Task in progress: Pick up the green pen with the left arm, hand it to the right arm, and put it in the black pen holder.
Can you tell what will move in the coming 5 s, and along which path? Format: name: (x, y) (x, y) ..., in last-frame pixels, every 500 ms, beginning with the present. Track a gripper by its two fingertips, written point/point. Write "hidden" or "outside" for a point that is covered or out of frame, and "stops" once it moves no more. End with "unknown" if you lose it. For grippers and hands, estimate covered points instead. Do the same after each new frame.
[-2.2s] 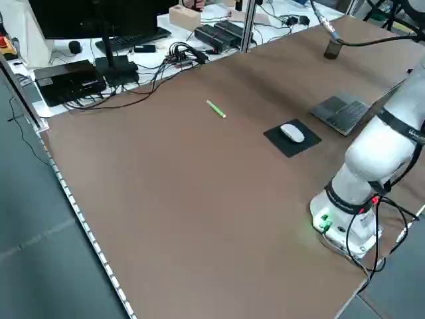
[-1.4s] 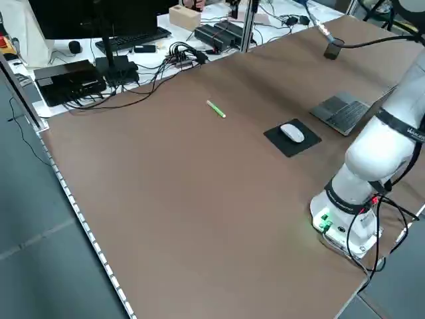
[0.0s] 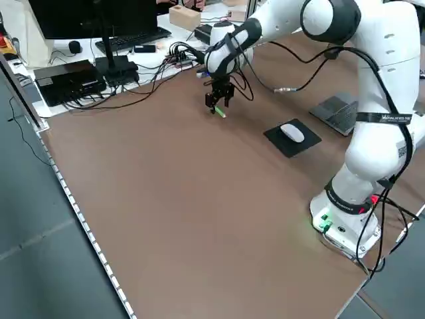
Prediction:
green pen: (216, 109) (216, 109) (215, 102) (221, 81) (242, 56) (263, 32) (283, 14) (301, 8) (312, 4) (318, 2) (320, 2)
left gripper: (212, 113)/(227, 107) (215, 112)/(223, 108) (214, 104)/(218, 102) (221, 83)/(225, 81) (241, 58)/(245, 56) (261, 33)/(265, 32) (281, 16)/(285, 15) (299, 10)/(303, 9) (310, 7)/(314, 6) (315, 5)/(319, 5) (317, 5)/(321, 4)

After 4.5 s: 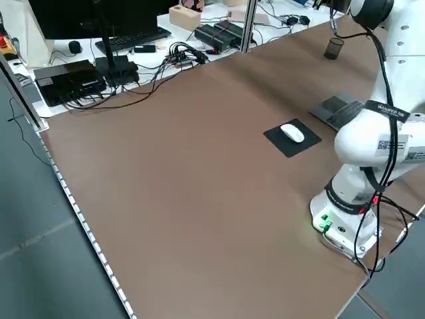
green pen: (318, 2) (320, 2) (322, 2) (324, 1) (324, 1) (324, 1) (324, 2) (325, 2) (325, 0) (329, 3) (333, 6)

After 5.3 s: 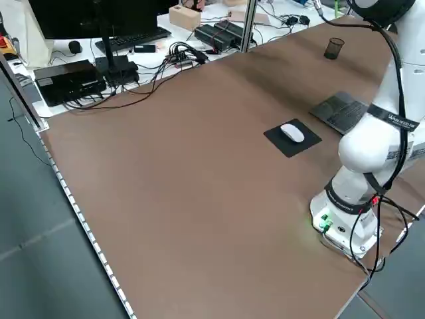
green pen: (336, 7) (336, 22) (335, 37) (335, 45) stops
right gripper: outside outside (335, 26)/(341, 22) (336, 22)/(342, 19) (337, 16)/(345, 13) outside outside outside outside outside outside

